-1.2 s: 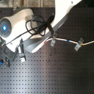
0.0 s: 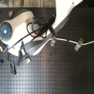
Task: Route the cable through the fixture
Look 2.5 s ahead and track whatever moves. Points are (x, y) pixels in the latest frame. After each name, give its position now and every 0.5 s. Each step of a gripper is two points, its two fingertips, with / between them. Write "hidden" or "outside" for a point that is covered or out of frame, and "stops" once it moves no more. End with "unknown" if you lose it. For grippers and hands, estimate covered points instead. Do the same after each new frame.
robot's right gripper: (24, 39)/(25, 38) (21, 38)/(21, 38) (20, 42)/(20, 41) (21, 44)/(21, 43) (21, 44)/(21, 44) (22, 48)/(21, 47)

